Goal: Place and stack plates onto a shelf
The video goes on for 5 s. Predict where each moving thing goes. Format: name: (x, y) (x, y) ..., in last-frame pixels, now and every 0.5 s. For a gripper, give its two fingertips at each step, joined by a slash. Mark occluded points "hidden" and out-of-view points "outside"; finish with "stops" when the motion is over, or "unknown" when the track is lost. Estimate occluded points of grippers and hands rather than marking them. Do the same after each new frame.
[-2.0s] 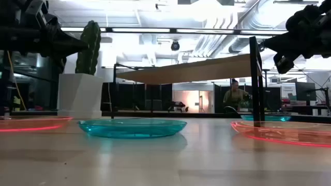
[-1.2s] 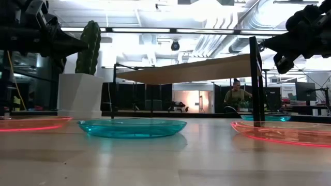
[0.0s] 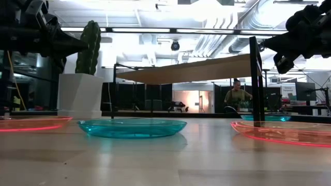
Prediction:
teal plastic plate: (266, 118) (266, 118) (266, 118) (266, 118) (266, 118) (266, 118) (266, 118) (266, 118) (266, 118) (264, 117) (257, 116)
robot's right gripper: (264, 45)/(264, 45) (264, 45)/(264, 45) (264, 45)/(264, 45) (258, 22)/(258, 22) (255, 3)/(256, 7) (268, 61)/(276, 63) (280, 99)/(290, 100) (289, 114)/(300, 116) (285, 120)/(295, 122) (288, 120)/(289, 120) (278, 99)/(278, 99)

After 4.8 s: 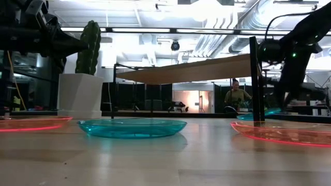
teal plastic plate: (259, 114) (255, 118) (255, 118) (255, 118) (254, 117) (248, 103) hidden hidden (216, 40) (219, 46) (221, 52)
robot's right gripper: (281, 108)/(281, 108) (277, 95)/(277, 95) (277, 107)/(284, 109) (270, 116)/(281, 119) (275, 120)/(277, 121) (266, 99)/(266, 99) (259, 74)/(259, 74) (232, 39)/(232, 39) (218, 45)/(218, 45) (221, 61)/(221, 61) (225, 63)/(225, 63)

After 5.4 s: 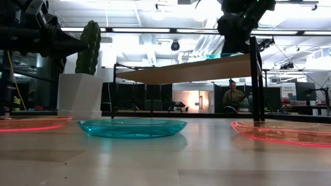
robot's left gripper: (88, 47)/(88, 47) (88, 47)/(88, 47) (88, 47)/(88, 47) (88, 47)/(88, 47) (88, 47)/(88, 47) (88, 47)/(88, 47) (89, 31)/(89, 31) (87, 19)/(87, 16) (73, 81)/(69, 74) (80, 113)/(67, 111) (71, 127)/(58, 126)
robot's right gripper: (222, 57)/(223, 58) (222, 43)/(222, 43) (215, 65)/(215, 65) (221, 66)/(221, 66) (215, 54)/(215, 54) (224, 19)/(224, 19) outside outside (222, 2)/(222, 2) (224, 11)/(224, 11) (227, 17)/(227, 17)

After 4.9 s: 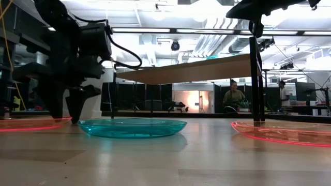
orange plastic plate: (27, 123) (44, 119) (85, 97) (142, 65) (173, 48) (167, 55) (161, 63) (160, 65) stops
robot's left gripper: (72, 126)/(57, 126) (66, 123)/(66, 123) (96, 60)/(96, 60) (156, 28)/(156, 28) (150, 48)/(150, 48) (142, 60)/(142, 60) (143, 63)/(144, 63) (144, 59)/(149, 57) (152, 11)/(154, 5) (83, 5)/outside outside

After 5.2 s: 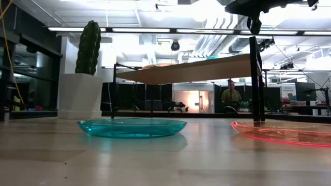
robot's left gripper: outside outside (41, 126)/(41, 126) (76, 70)/(76, 70) (133, 23)/(133, 23) (136, 15)/(136, 15) (130, 16)/(130, 16) stops
robot's right gripper: (225, 10)/(225, 10) (226, 13)/(226, 13) (226, 13)/(226, 13) (228, 8)/(228, 8) (228, 7)/(228, 7) (228, 7)/(228, 7) outside outside outside outside outside

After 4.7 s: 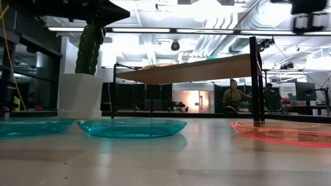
orange plastic plate: (294, 133) (294, 133) (294, 133) (294, 133) (294, 133) (296, 92) hidden hidden (186, 24) (176, 47) (165, 62)
robot's left gripper: (130, 15)/(130, 15) (131, 16)/(131, 15) (131, 16)/(131, 16) (131, 17)/(131, 17) (131, 17)/(131, 17) (131, 17)/(131, 17) (131, 18)/(131, 18) (131, 14)/(131, 14) (131, 9)/(131, 9) (130, 5)/(130, 5) (130, 2)/(130, 2)
robot's right gripper: outside outside (325, 122)/outside (321, 122)/outside (328, 135)/outside outside outside outside (214, 10)/(214, 10) (197, 48)/(197, 48) (186, 55)/(186, 55)

